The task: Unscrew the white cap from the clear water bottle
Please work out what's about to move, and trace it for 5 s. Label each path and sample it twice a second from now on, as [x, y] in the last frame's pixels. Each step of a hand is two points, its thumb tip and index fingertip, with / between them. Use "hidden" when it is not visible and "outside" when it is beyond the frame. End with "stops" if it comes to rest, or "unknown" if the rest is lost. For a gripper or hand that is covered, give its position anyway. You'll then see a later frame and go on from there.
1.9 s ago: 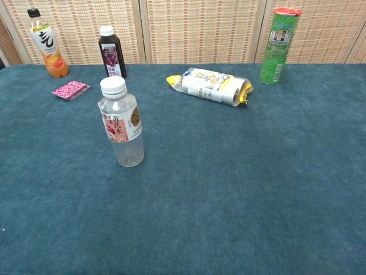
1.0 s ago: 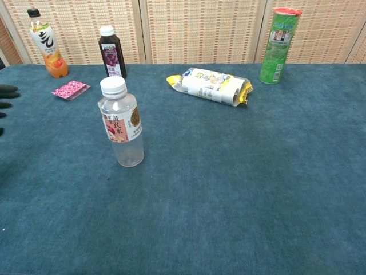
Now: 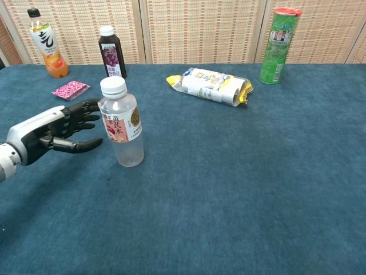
clear water bottle: [122, 125] [122, 125] [131, 125] [126, 107] [130, 96] [148, 95] [160, 94] [159, 93] [166, 97] [173, 100] [183, 105]
white bottle cap: [113, 85] [113, 85] [131, 88] [120, 64] [124, 49] [150, 46] [164, 45] [162, 42] [171, 48] [174, 49] [190, 54]
left robot hand: [102, 140]/[104, 101] [124, 138]/[121, 100] [139, 132]/[134, 101] [136, 112]/[129, 84] [143, 100]/[133, 73] [162, 100]/[153, 72] [175, 98]/[166, 72] [174, 97]/[165, 71] [182, 101]/[172, 75] [189, 104]/[179, 76] [201, 112]/[189, 82]
right robot hand: outside outside outside outside outside [250, 71]/[206, 54] [221, 56]/[178, 38] [223, 56]/[182, 39] [220, 57]/[180, 39] [216, 60]/[175, 42] [218, 58]/[175, 42]

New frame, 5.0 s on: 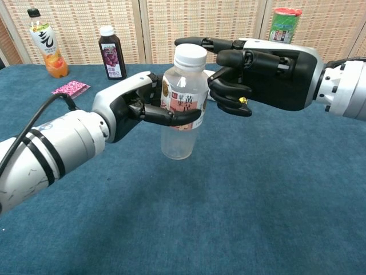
clear water bottle: [183, 105] [162, 92] [169, 88] [181, 93] [185, 96] [189, 107] [189, 119] [177, 108] [173, 100] [182, 105] [183, 107]
white bottle cap: [190, 54] [167, 42] [172, 35] [186, 40] [185, 44] [188, 55] [191, 68] [176, 57] [171, 49] [183, 54] [186, 57]
left robot hand: [201, 112]/[189, 82] [177, 97]/[167, 69] [185, 91]/[175, 66] [198, 97]/[187, 69] [203, 101]/[191, 71] [208, 112]/[196, 80] [207, 128]/[199, 92] [195, 113]/[185, 80] [191, 104]/[181, 72] [200, 112]/[190, 77] [201, 115]/[191, 79]
right robot hand: [218, 58]/[175, 42] [247, 56]/[199, 36] [245, 61]/[199, 39] [242, 55]/[197, 33] [240, 56]/[194, 35] [238, 64]/[190, 44] [252, 56]/[199, 41] [263, 65]/[209, 45] [262, 73]/[210, 50] [253, 72]/[201, 50] [254, 75]/[202, 52]

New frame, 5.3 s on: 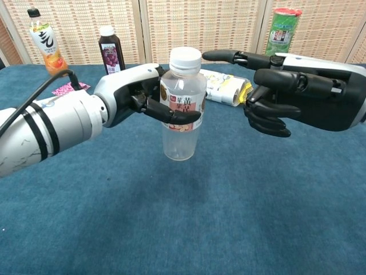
clear water bottle: [182, 107] [185, 111] [186, 121] [190, 139] [157, 130] [166, 116] [177, 114] [176, 115] [175, 117] stops
white bottle cap: [186, 57] [189, 62] [192, 73] [201, 90] [162, 82] [170, 64] [184, 62] [184, 64] [183, 67] stops
left robot hand: [200, 115]/[191, 79] [203, 121]/[195, 83] [203, 133]/[197, 93] [206, 154]/[205, 112] [172, 137]/[169, 103] [182, 119]/[177, 88] [194, 119]/[189, 85] [193, 120]/[188, 86] [192, 123]/[188, 89] stops
right robot hand: [255, 77]/[203, 56] [257, 80]/[203, 58] [258, 80]/[202, 63] [259, 72]/[203, 60] [279, 67]/[230, 39] [246, 42]/[216, 5] [207, 48]/[187, 25] [197, 70]/[185, 52] [201, 75]/[186, 56] [200, 74]/[188, 58] [206, 79]/[190, 60]

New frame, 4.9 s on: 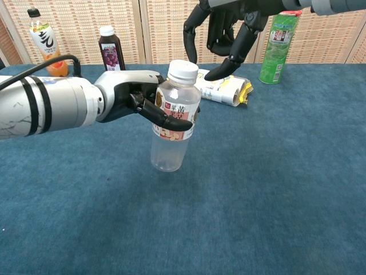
clear water bottle: [174, 119] [178, 120] [179, 121] [181, 121] [184, 122] [184, 122] [186, 124] [190, 133] [179, 128] [171, 115] [165, 104]
white bottle cap: [183, 70] [187, 70] [189, 72] [191, 72] [195, 73] [198, 74] [202, 74] [208, 76] [195, 74] [185, 61] [183, 50]
left robot hand: [192, 125]/[187, 91] [195, 127]/[190, 92] [197, 128]/[192, 93] [199, 129]/[194, 94] [202, 130]/[197, 95] [203, 130]/[198, 95] [205, 134]/[201, 98] [210, 146]/[213, 109] [197, 139]/[199, 106] [190, 122]/[191, 91] [187, 109]/[186, 79]
right robot hand: [205, 78]/[194, 62] [206, 79]/[176, 52] [201, 76]/[186, 60] [203, 78]/[181, 60] [204, 82]/[181, 64] [205, 84]/[188, 67] [211, 82]/[196, 67] [222, 72]/[221, 66] [230, 68]/[217, 51] [228, 73]/[198, 46] [242, 67]/[206, 56]

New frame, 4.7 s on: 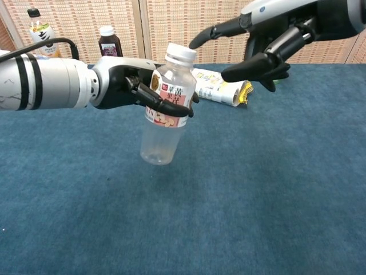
clear water bottle: [169, 107] [163, 102] [164, 108] [169, 113] [177, 114] [177, 116] [177, 118] [179, 119] [179, 126] [167, 113] [129, 58]
white bottle cap: [182, 52] [184, 49] [186, 57] [192, 62] [202, 62] [203, 64] [203, 67] [204, 67] [205, 65] [227, 58] [278, 85]
left robot hand: [189, 112]/[189, 82] [186, 107]/[185, 77] [186, 113]/[185, 84] [192, 119]/[191, 89] [201, 121]/[200, 91] [201, 123]/[200, 92] [200, 125]/[200, 94] [201, 126]/[201, 95] [202, 133]/[202, 103] [189, 118]/[188, 88] [149, 50]/[143, 30]
right robot hand: [223, 76]/[190, 46] [254, 61]/[216, 62] [248, 56]/[214, 30] [229, 57]/[203, 20] [210, 72]/[194, 43] [211, 80]/[195, 55] [212, 79]/[197, 57] [213, 79]/[196, 58] [214, 78]/[195, 56] [237, 72]/[217, 48] [287, 95]/[270, 77]

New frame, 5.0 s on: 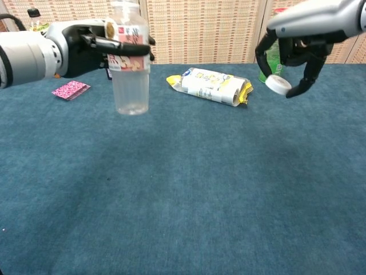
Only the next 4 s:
clear water bottle: [129, 58] [111, 63] [124, 104] [125, 120] [126, 125] [117, 126] [112, 127] [106, 128] [105, 128]
white bottle cap: [278, 85] [281, 122] [277, 164] stops
left robot hand: [149, 50]/[143, 30] [130, 58]/[122, 34] [142, 104]/[134, 78] [144, 121]/[137, 93] [145, 129]/[135, 97] [136, 132]/[127, 93] [129, 130]/[122, 85] [77, 127]/[81, 72] outside
right robot hand: [287, 95]/[270, 77] [290, 131]/[274, 115] [277, 151]/[262, 140] [269, 133]/[231, 96] [276, 124]/[226, 70] [276, 125]/[226, 72] [279, 122]/[229, 69] [330, 107]/[279, 42] outside

